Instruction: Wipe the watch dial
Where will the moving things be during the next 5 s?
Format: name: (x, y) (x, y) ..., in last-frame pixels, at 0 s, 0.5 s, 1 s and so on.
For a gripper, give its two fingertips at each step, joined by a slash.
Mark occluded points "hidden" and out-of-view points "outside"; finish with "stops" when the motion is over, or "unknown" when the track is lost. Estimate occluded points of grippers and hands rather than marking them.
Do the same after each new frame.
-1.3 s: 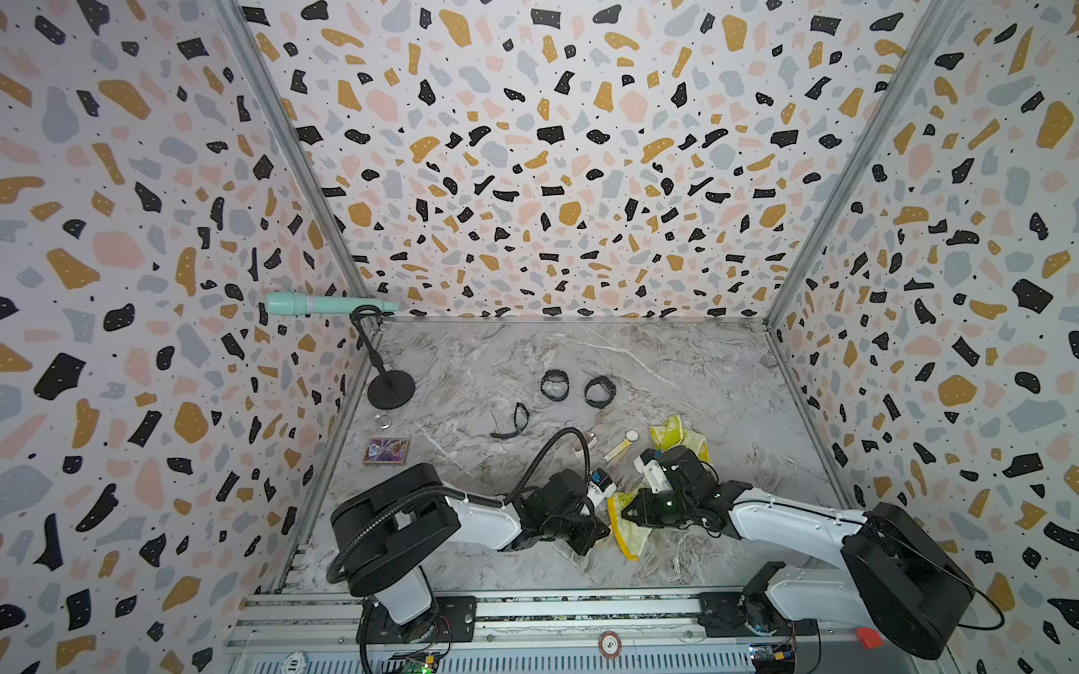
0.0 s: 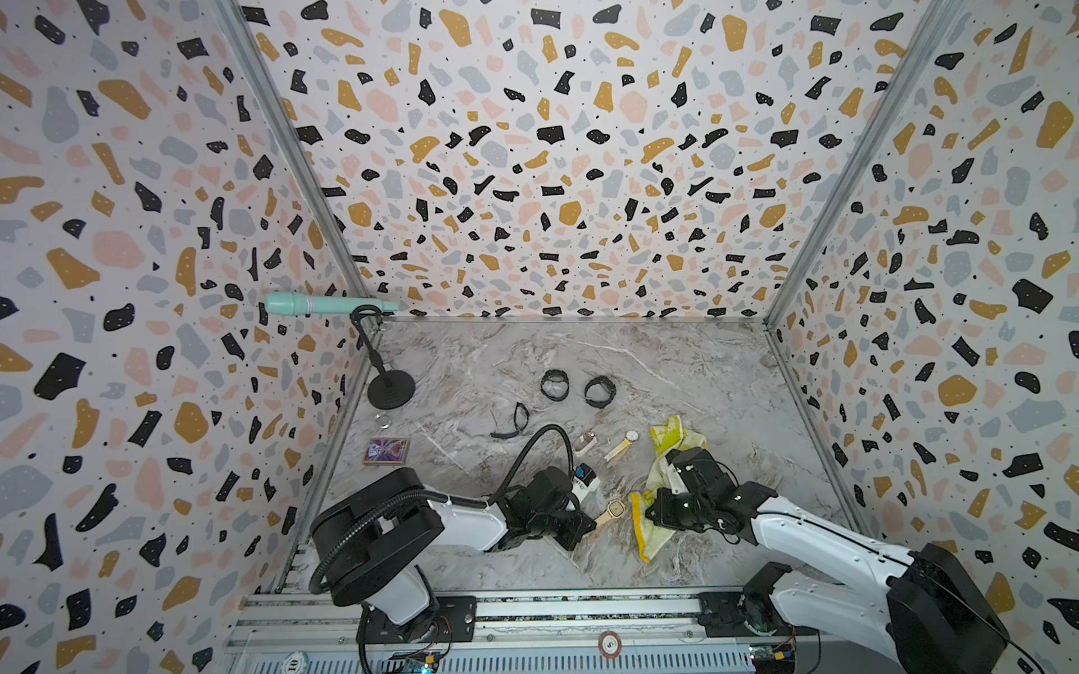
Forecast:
yellow and white cloth: (668, 485) (650, 483) (648, 482) (658, 477) (675, 477) (680, 464) (681, 458) (691, 422) (696, 380) (682, 392) (681, 391)
left gripper: (585, 534)/(597, 524) (585, 534)/(597, 524) (585, 534)/(597, 524) (582, 533)/(592, 522) (583, 526)/(595, 514) (574, 498)/(590, 475) (534, 479)/(541, 447) (501, 466)/(498, 427) (483, 451)/(471, 412) (473, 445)/(461, 408) (456, 438)/(456, 402)
right gripper: (649, 519)/(646, 511) (615, 513)/(611, 505) (611, 511)/(607, 502) (632, 507)/(629, 499) (664, 495)/(660, 486) (667, 476)/(664, 467) (670, 462)/(666, 454) (683, 417)/(679, 408) (690, 381)/(688, 369) (672, 395)/(677, 368) (687, 422)/(699, 399)

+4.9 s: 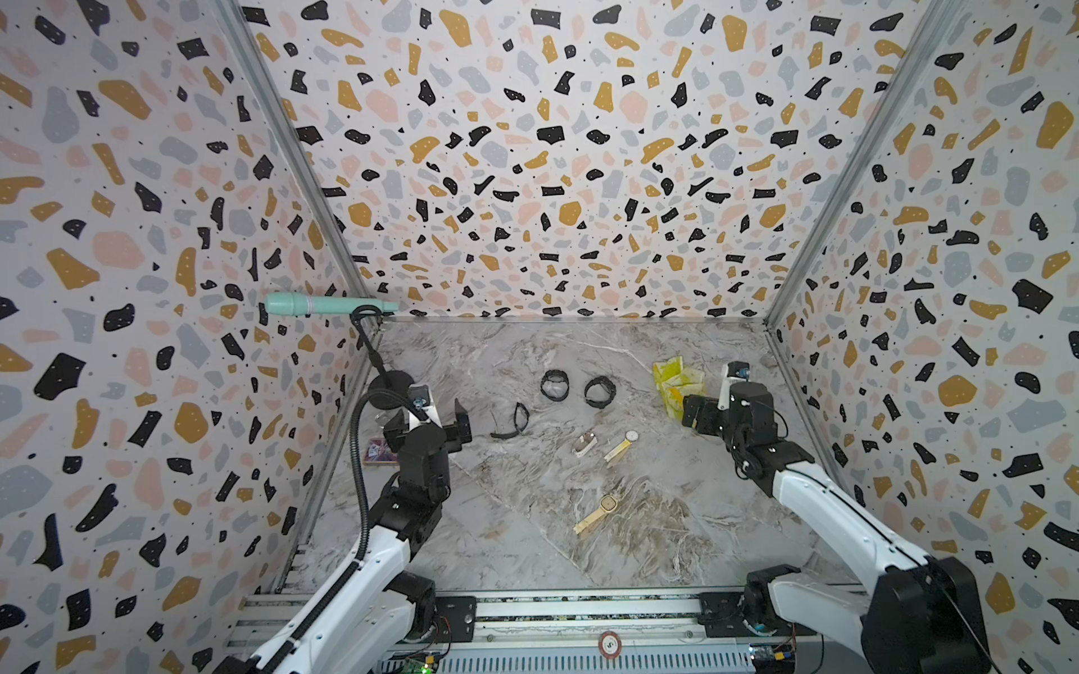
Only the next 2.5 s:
left gripper: (469, 440)/(459, 401) (404, 430)/(447, 405) (390, 426)/(444, 404) (396, 425)/(450, 408) stops
right gripper: (683, 425)/(686, 396) (705, 409)/(749, 410) (704, 414)/(756, 418) (698, 418)/(751, 419) stops

